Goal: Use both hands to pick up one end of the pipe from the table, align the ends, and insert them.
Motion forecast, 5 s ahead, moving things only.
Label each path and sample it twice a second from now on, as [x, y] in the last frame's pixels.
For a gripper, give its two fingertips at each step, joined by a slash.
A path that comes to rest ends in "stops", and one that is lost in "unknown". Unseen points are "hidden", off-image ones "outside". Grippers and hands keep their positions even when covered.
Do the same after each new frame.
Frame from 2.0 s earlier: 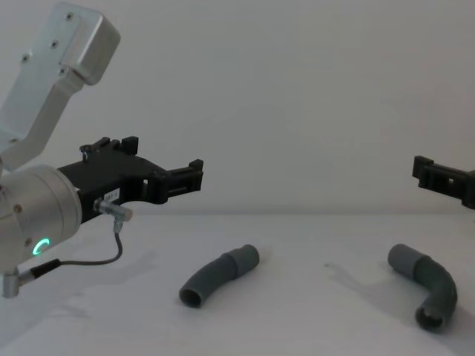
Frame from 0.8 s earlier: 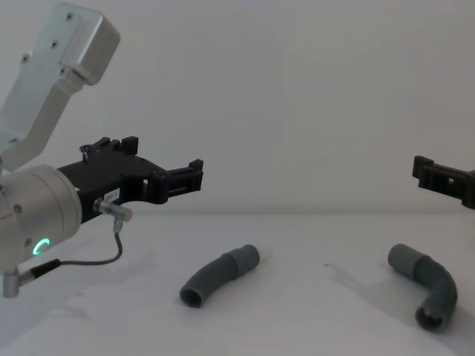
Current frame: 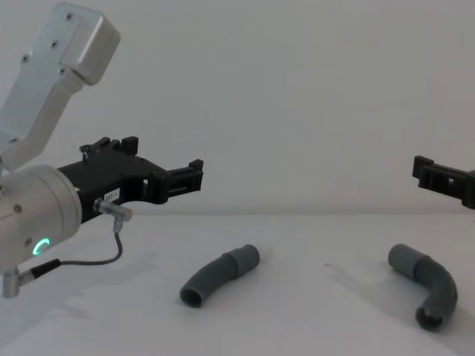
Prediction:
left gripper: [197, 175]/[131, 147] [198, 174]/[132, 146] [210, 181]/[150, 160] [231, 198]/[176, 181] [236, 231]/[189, 216] [240, 262]/[198, 245] [242, 269]/[202, 252] [244, 275]/[206, 258] [243, 276]/[206, 260] [237, 274]/[208, 261] [227, 271]/[213, 262]
right gripper: [418, 171]/[474, 157] [416, 173]/[474, 159] [404, 182]/[473, 172] [385, 198]/[453, 187] [388, 213]/[447, 203] [390, 232]/[444, 223] [387, 251]/[439, 241] [384, 271]/[434, 260] [385, 276]/[432, 265] [392, 275]/[426, 265] [404, 274]/[418, 265]

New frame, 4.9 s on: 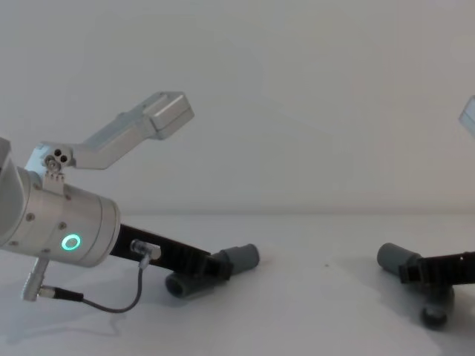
gray pipe with white connector: [215, 268] [214, 267] [211, 252] [211, 221] [216, 189] [225, 167] [233, 151] [247, 132] [253, 125] [258, 117] [270, 95]
gray pipe with open socket: [425, 282] [425, 281] [427, 265] [433, 232] [439, 194] [439, 166] [431, 152] [417, 145] [412, 144] [409, 143] [410, 136]
left gripper: [227, 271]/[213, 263] [225, 270]/[213, 262] [221, 256]/[207, 244] [219, 228]/[205, 210] [222, 196]/[210, 174] [230, 172]/[221, 148] [239, 157]/[232, 131] [252, 139]/[246, 111] [258, 133]/[252, 104] [263, 125]/[258, 96] [272, 106]/[270, 75]
right gripper: [404, 274]/[418, 265] [407, 274]/[418, 264] [412, 260]/[423, 249] [417, 228]/[432, 214] [423, 189]/[440, 174] [422, 162]/[439, 144] [412, 150]/[430, 129] [397, 144]/[414, 122] [392, 142]/[409, 120] [388, 141]/[406, 119] [388, 136]/[403, 112]

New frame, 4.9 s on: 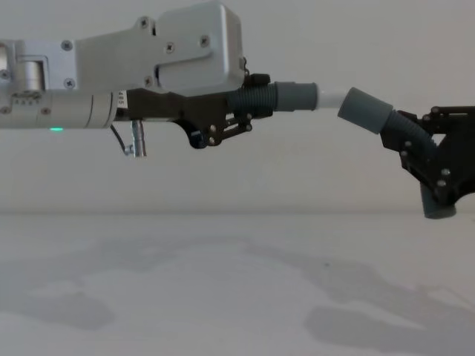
gray pipe with white connector: [266, 100] [282, 73] [286, 69] [289, 66] stops
gray pipe with open socket: [407, 141] [419, 118] [452, 80] [469, 62] [463, 74] [460, 77] [458, 79] [456, 80] [451, 78] [446, 76] [446, 78]
left gripper: [269, 111]/[266, 80] [284, 88]/[286, 54] [286, 84]/[291, 49] [288, 82]/[294, 46] stops
right gripper: [386, 139]/[402, 116] [394, 120]/[405, 94] [444, 88]/[449, 59] [470, 74]/[472, 43] [460, 88]/[466, 57] [455, 91]/[462, 60] [451, 92]/[458, 61] [448, 93]/[454, 62] [439, 89]/[445, 58] [431, 85]/[436, 54] [429, 87]/[434, 56]

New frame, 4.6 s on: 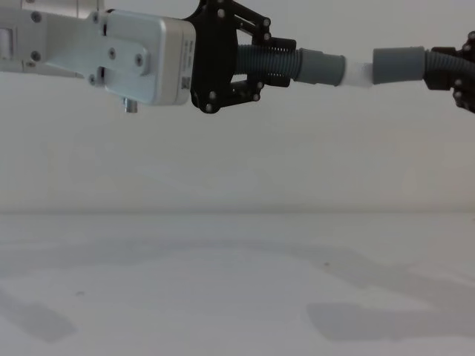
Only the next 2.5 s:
right gripper: [429, 84]/[434, 53] [429, 88]/[434, 57] [428, 91]/[434, 61] [428, 94]/[433, 63] [426, 92]/[431, 62] [424, 90]/[429, 60]

